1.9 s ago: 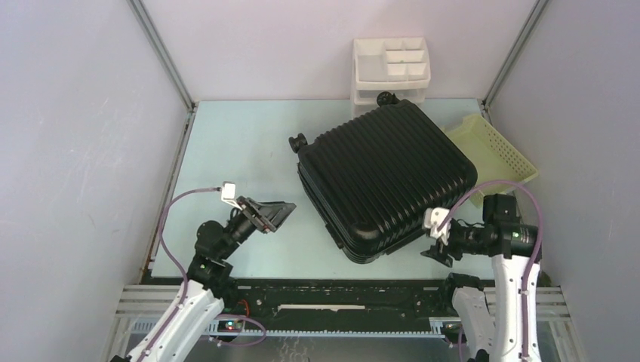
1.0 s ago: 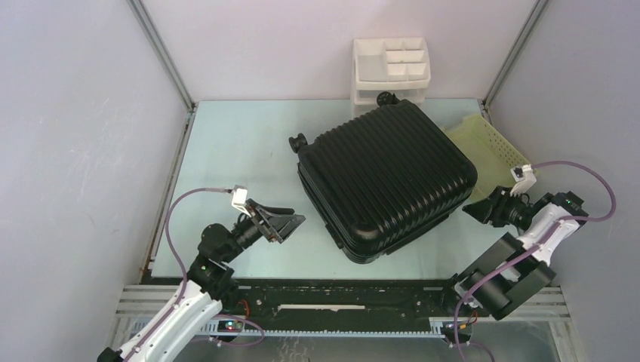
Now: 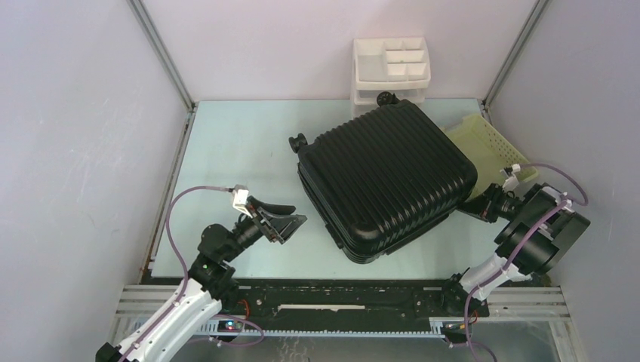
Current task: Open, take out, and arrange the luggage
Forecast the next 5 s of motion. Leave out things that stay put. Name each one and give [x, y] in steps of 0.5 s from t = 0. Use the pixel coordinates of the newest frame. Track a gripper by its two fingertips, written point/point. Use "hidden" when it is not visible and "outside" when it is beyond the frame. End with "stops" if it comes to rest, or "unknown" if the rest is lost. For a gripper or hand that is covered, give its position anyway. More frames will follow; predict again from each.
robot's left gripper: [295, 207]/[305, 216] [304, 214]/[315, 223] [316, 224]/[329, 236] [324, 223]/[334, 223] [342, 225]/[344, 220] [340, 215]/[338, 212] [341, 211]/[339, 208] [338, 207]/[335, 206] [313, 218]/[324, 222] [287, 196]/[311, 222] [301, 180]/[327, 200]
robot's right gripper: [456, 205]/[457, 206] [458, 197]/[459, 198] [455, 191]/[456, 192] [456, 182]/[456, 182] [455, 180]/[456, 180] [457, 179]/[458, 179] [456, 192]/[459, 190] [436, 184]/[436, 184] [438, 176]/[438, 176] [437, 164]/[437, 164] [427, 151]/[427, 151]

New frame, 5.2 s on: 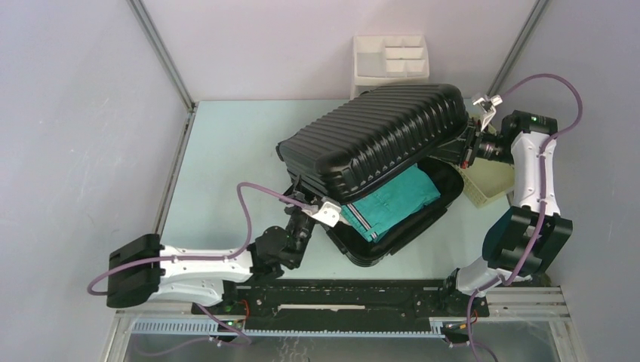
black hard-shell suitcase: [374, 173] [371, 173] [360, 175] [351, 177] [307, 170] [281, 157] [272, 158] stops
teal garment with striped trim: [383, 195] [383, 195] [372, 198] [359, 201] [336, 212] [328, 205] stops
white folded garment: [360, 196] [360, 196] [351, 199] [341, 202] [319, 213] [312, 206] stops
robot's left gripper: [301, 175]/[321, 185] [300, 171]/[300, 171] [279, 169]/[279, 169] [261, 171]/[261, 171] [208, 173]/[208, 173] [176, 158]/[176, 158] [161, 168]/[186, 152] [204, 170]/[233, 164] [265, 184]/[281, 183] [274, 182]/[291, 184] [253, 181]/[279, 191]
robot's right gripper: [425, 152]/[425, 152] [422, 172]/[422, 169] [408, 241]/[402, 215] [393, 255]/[390, 250] [371, 263]/[371, 263] [368, 245]/[368, 245] [377, 238]/[368, 216] [384, 231]/[379, 201] [393, 222]/[395, 198] [390, 217]/[392, 196] [365, 183]/[369, 163]

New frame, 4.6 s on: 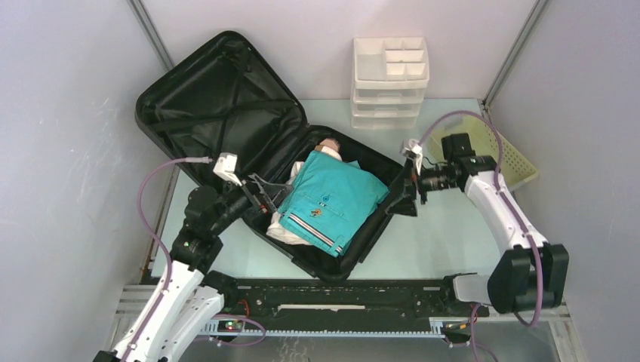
teal garment with striped trim: [331, 202] [331, 202] [331, 202] [331, 203] [336, 198] [343, 192] [358, 176] [381, 149] [428, 122] [462, 120] [472, 136]
robot's left gripper: [273, 184]/[292, 186] [249, 182]/[276, 193] stops
robot's right gripper: [385, 210]/[387, 189] [360, 178]/[367, 162] [346, 176]/[356, 163] [345, 177]/[345, 177] [351, 173]/[351, 173] [361, 167]/[361, 167] [377, 154]/[377, 154] [388, 132]/[388, 132] [442, 104]/[442, 104] [478, 104]/[478, 104] [490, 115]/[490, 115]

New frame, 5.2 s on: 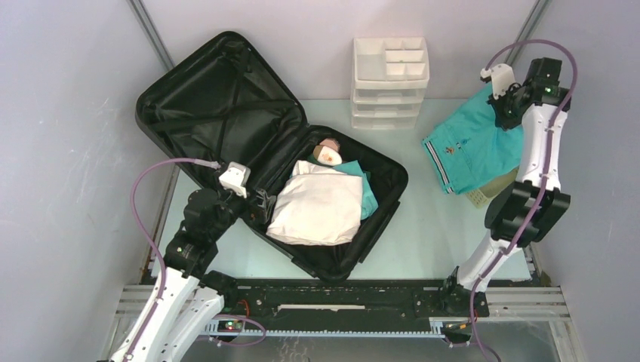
teal garment with striped trim: [476, 144] [470, 153] [470, 153] [477, 160] stops
robot's left gripper: [247, 185]/[274, 196] [247, 186]/[274, 197] [247, 186]/[275, 197] [248, 187]/[275, 198] [266, 139]/[282, 143] [271, 86]/[274, 76] [285, 82]/[296, 71] [244, 127]/[271, 132] [268, 172]/[291, 177] [275, 188]/[294, 192] [278, 189]/[294, 191]
robot's right gripper: [498, 123]/[498, 123] [491, 149]/[505, 140] [478, 126]/[488, 120] [455, 164]/[458, 163] [466, 140]/[480, 134] [428, 169]/[438, 163] [414, 173]/[423, 165] [371, 191]/[377, 173] [350, 191]/[360, 181] [353, 186]/[364, 183] [347, 188]/[353, 188]

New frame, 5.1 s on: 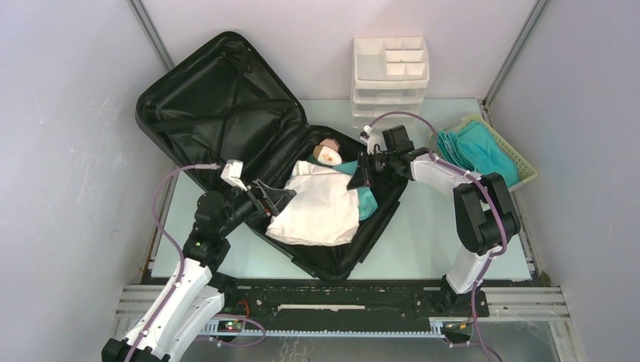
white folded garment: [315, 205] [315, 205] [316, 204] [328, 196] [348, 183] [368, 171] [406, 152] [449, 141] [470, 138] [473, 142] [475, 149]
robot's left gripper: [279, 189]/[294, 191] [279, 188]/[294, 189] [279, 189]/[293, 190] [275, 194]/[290, 196] [274, 197]/[290, 199] [279, 197]/[294, 197] [277, 198]/[293, 199] [274, 201]/[291, 202] stops
robot's right gripper: [348, 188]/[349, 188] [343, 189]/[349, 188] [344, 191]/[344, 191] [358, 169]/[358, 169] [383, 151]/[383, 151] [392, 147]/[392, 147] [439, 126]/[439, 126] [494, 106]/[494, 106] [516, 119]/[516, 119] [525, 102]/[525, 102] [511, 148]/[516, 145]

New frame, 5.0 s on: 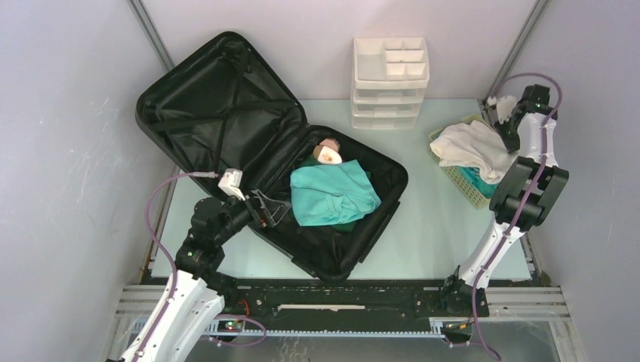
white folded garment: [475, 150] [479, 154] [477, 156] [475, 161] [473, 166] stops
robot's left gripper: [272, 202]/[290, 203] [272, 202]/[289, 204] [271, 202]/[288, 204] [272, 202]/[289, 204] [273, 203]/[289, 204] [284, 192]/[305, 190] [292, 180]/[310, 178] [288, 177]/[307, 177] [300, 172]/[300, 172] [301, 167]/[301, 167] [297, 171]/[297, 171]
robot's right gripper: [510, 151]/[516, 148] [502, 141]/[524, 132] [470, 163]/[475, 161] [475, 159]/[487, 155] [482, 176]/[492, 174] [453, 140]/[467, 130] [397, 180]/[403, 170] [397, 180]/[402, 170] [397, 181]/[402, 171] [374, 191]/[379, 169] [353, 165]/[356, 147]

